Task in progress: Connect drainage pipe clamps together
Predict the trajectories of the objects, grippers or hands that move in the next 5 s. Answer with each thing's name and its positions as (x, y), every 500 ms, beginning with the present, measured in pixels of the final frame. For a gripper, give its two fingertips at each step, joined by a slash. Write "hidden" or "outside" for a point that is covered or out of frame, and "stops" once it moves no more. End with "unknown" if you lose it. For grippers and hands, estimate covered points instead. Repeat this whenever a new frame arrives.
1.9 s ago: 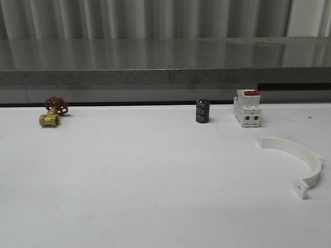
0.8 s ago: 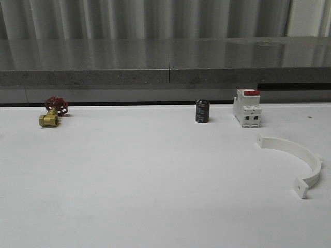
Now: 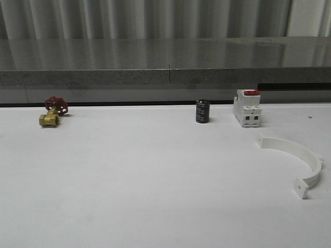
white half-ring pipe clamp: hidden hidden hidden hidden hidden hidden hidden (26, 114) (85, 137) (110, 151) (112, 157)
robot's left gripper: outside outside outside outside outside outside outside outside/(8, 111) (69, 143)/(79, 142) (90, 153)/(99, 153) (90, 159)/(100, 158)

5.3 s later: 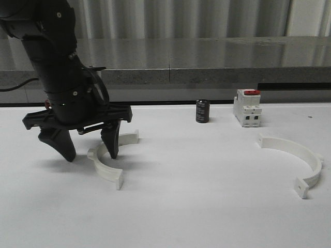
white half-ring pipe clamp: (293, 165) (293, 165) (293, 165) (293, 165) (293, 165) (293, 165) (293, 165) (293, 165) (293, 165) (293, 165) (287, 158)
robot's left gripper: (77, 159)/(109, 159) (62, 107)/(98, 108) outside outside outside stops
robot's right gripper: outside outside outside outside outside outside outside outside (324, 129)/outside (303, 166)/outside (308, 162)/(321, 162)

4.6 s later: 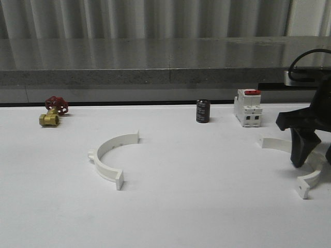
white half-ring pipe clamp: (293, 165) (286, 156) (237, 131) (179, 136) (161, 150) (158, 154) (154, 155) (151, 155) (149, 156) stops
robot's right gripper: (302, 166)/outside (308, 161)/(320, 162) (252, 122)/(264, 124) (187, 139)/(199, 141) (176, 151)/(188, 152) (174, 154)/(186, 156) (169, 153)/(181, 155) (165, 155)/(177, 158) (162, 158)/(175, 161) (151, 156)/(180, 162) (171, 93)/(202, 93)

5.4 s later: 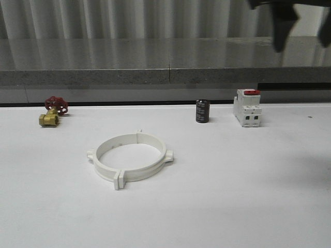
robot's right gripper: (280, 45)/(318, 43) outside stops

